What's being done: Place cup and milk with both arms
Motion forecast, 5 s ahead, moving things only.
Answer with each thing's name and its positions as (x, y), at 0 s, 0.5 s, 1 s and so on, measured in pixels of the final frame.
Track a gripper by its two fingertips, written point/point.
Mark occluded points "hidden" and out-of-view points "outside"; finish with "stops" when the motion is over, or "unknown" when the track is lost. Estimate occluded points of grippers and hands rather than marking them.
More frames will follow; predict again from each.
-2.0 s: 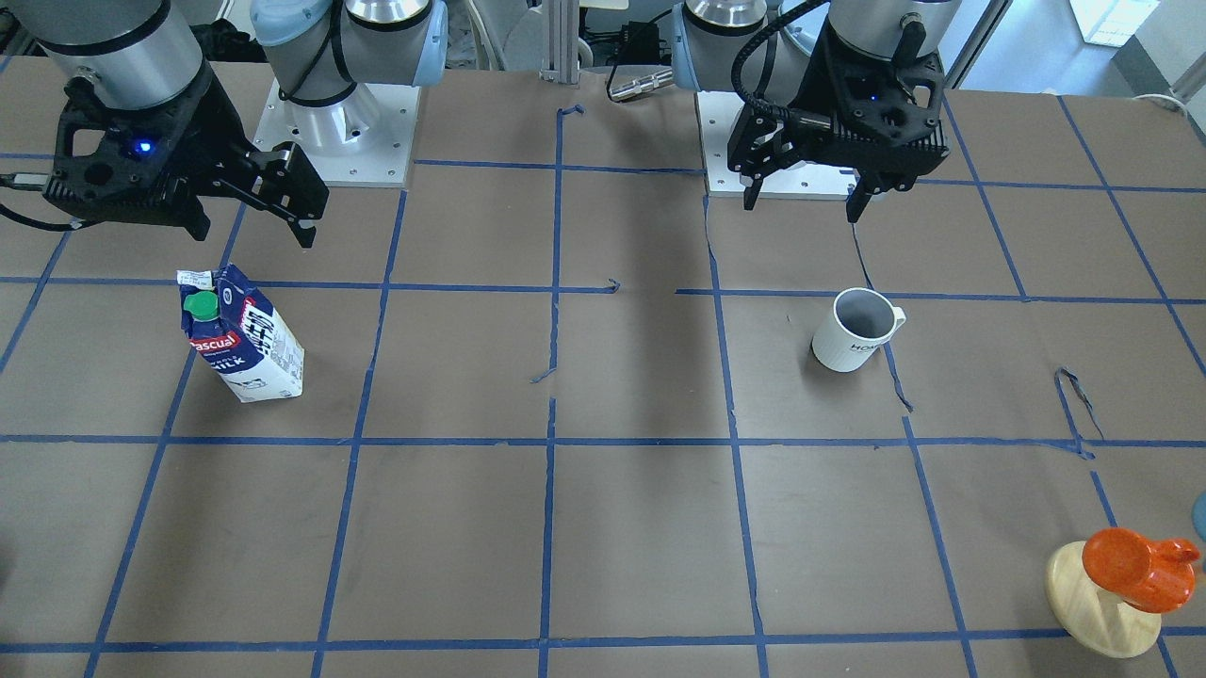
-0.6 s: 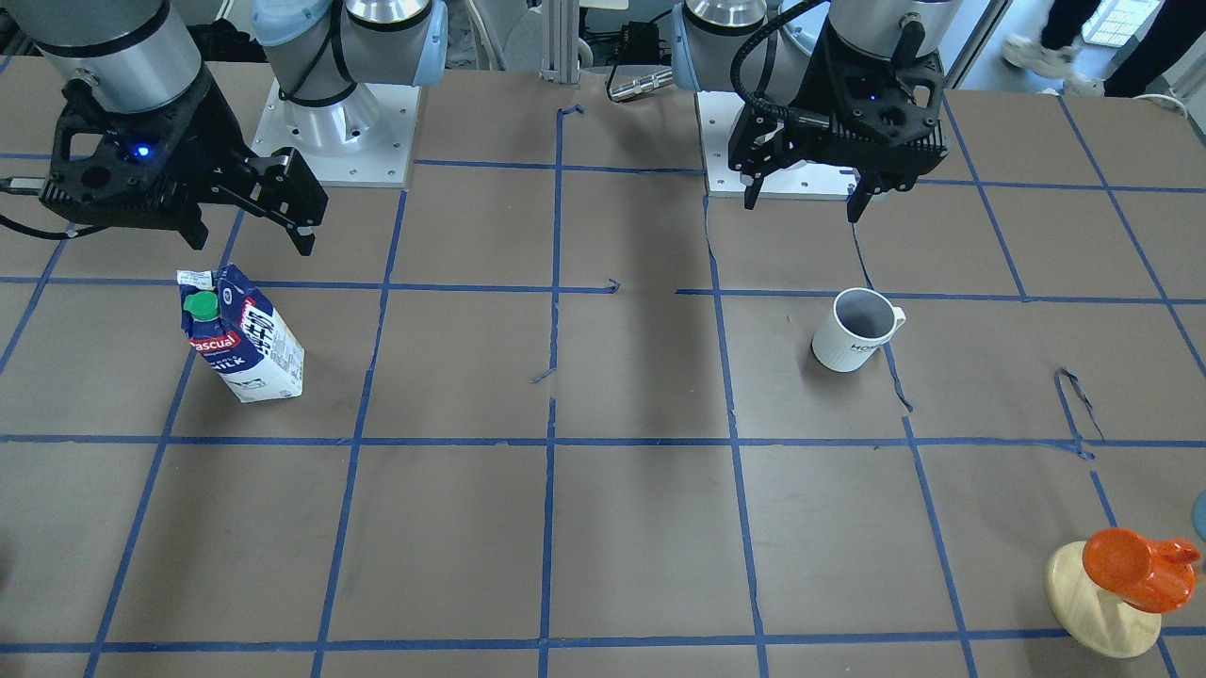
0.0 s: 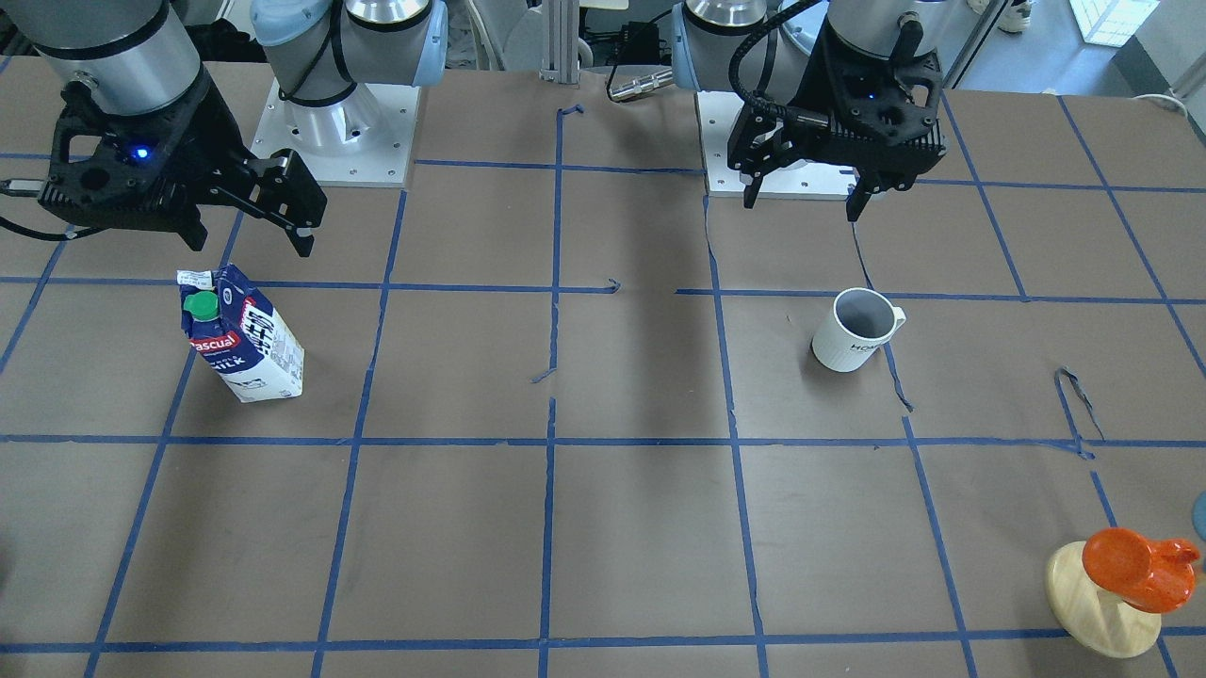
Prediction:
robot's left gripper: (846, 215)/(752, 203) (846, 214)/(752, 203) (849, 213)/(755, 202) (851, 211)/(757, 201) (853, 209)/(759, 200) (852, 210)/(758, 200) (867, 213)/(775, 207) (893, 262)/(820, 266) (882, 308)/(817, 310) (867, 315)/(811, 316) (834, 317)/(829, 317)
robot's right gripper: (306, 251)/(209, 245) (303, 252)/(205, 245) (299, 254)/(202, 247) (298, 255)/(200, 248) (302, 254)/(205, 248) (302, 254)/(205, 248) (301, 255)/(204, 248) (292, 260)/(194, 254) (243, 279)/(146, 276) (223, 308)/(134, 301) (235, 307)/(152, 300)

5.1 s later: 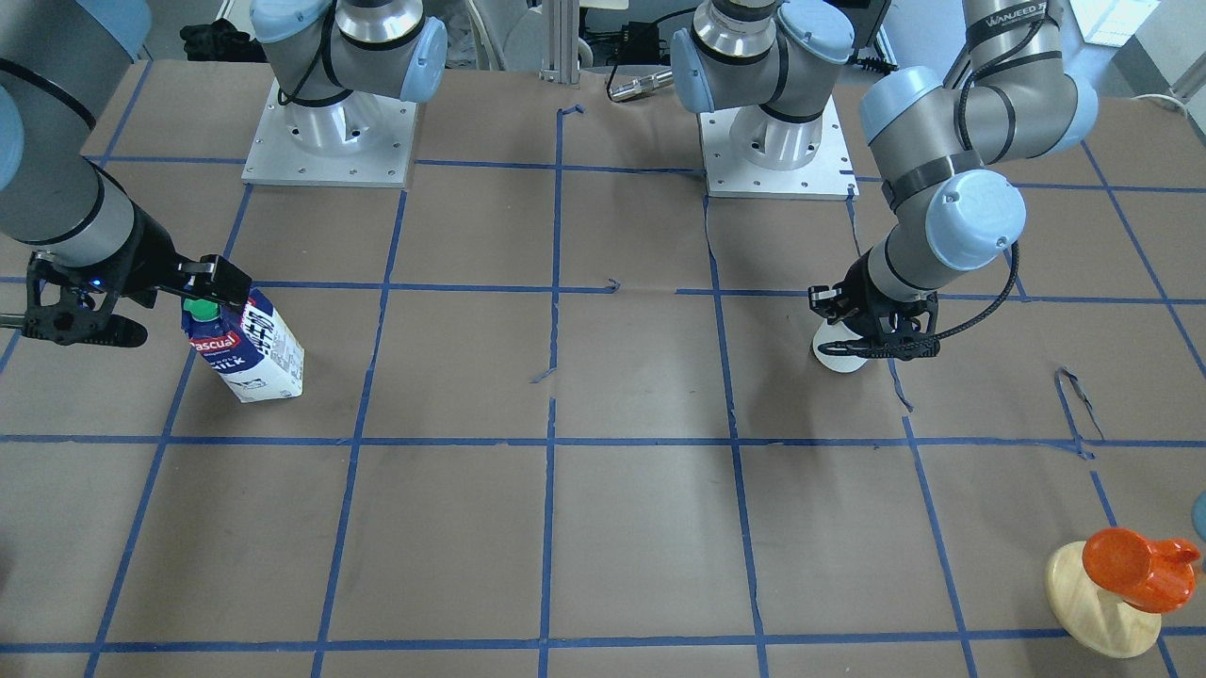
white mug: (856, 330) (793, 354) (716, 344) (637, 327) (558, 311) stops
blue and white milk carton: (241, 335) (241, 335) (241, 335) (241, 335) (241, 335) (261, 344) (297, 347) (373, 336) (426, 326) (451, 321) (462, 322)
robot's left gripper: (832, 318)/(829, 318) (784, 332)/(781, 331) (653, 330)/(650, 329) (540, 296)/(537, 296) (526, 290)/(523, 290) (529, 296)/(525, 296) (566, 288)/(502, 288) (652, 249)/(572, 253) (770, 233)/(684, 232) (828, 223)/(735, 220) (847, 227)/(752, 223)
robot's right gripper: (240, 308)/(158, 301) (247, 318)/(168, 312) (250, 318)/(175, 313) (245, 315)/(188, 312) (236, 315)/(202, 313) (235, 322)/(203, 319) (290, 323)/(259, 319) (372, 310)/(341, 305) (433, 293)/(403, 288) (458, 285)/(428, 281) (470, 290)/(440, 287)

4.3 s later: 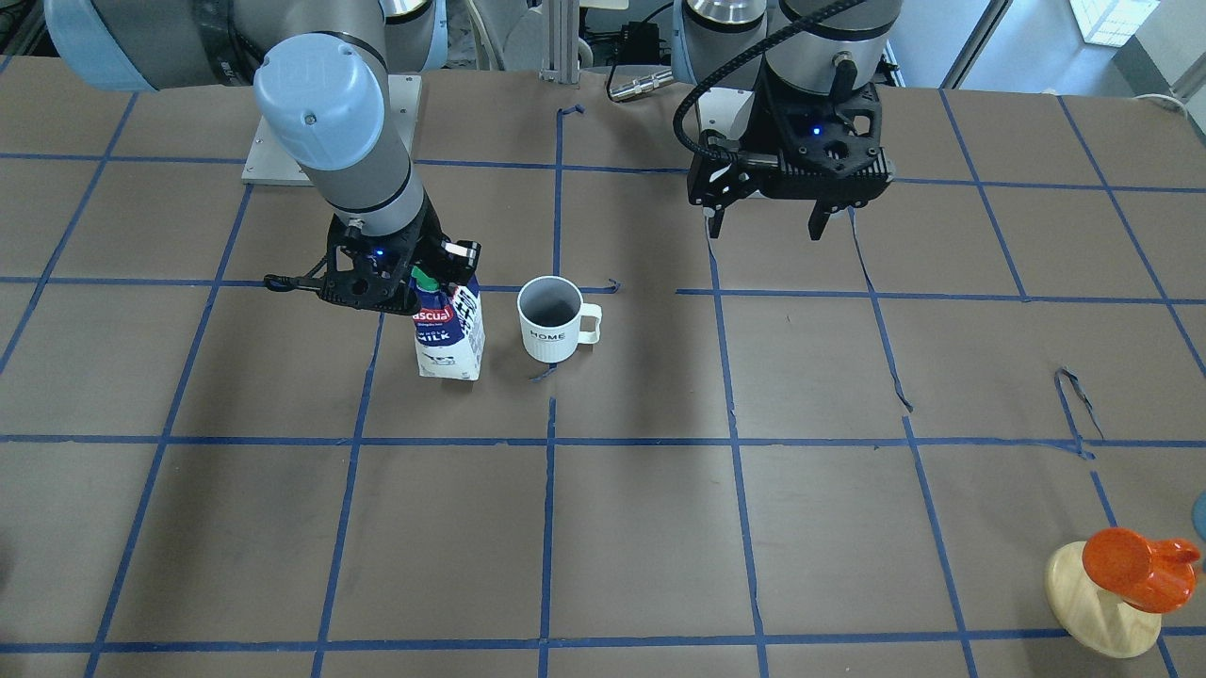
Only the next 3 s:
blue and white milk carton: (447, 320) (458, 322) (469, 323) stops
robot's left gripper: (808, 231)/(717, 230) (841, 218)/(747, 214) (850, 238)/(755, 231) stops
robot's right gripper: (449, 287)/(419, 283) (465, 288)/(435, 284) (474, 292)/(444, 290) (480, 291)/(451, 288) (490, 291)/(437, 287) (449, 302)/(368, 292) (322, 280)/(231, 262)

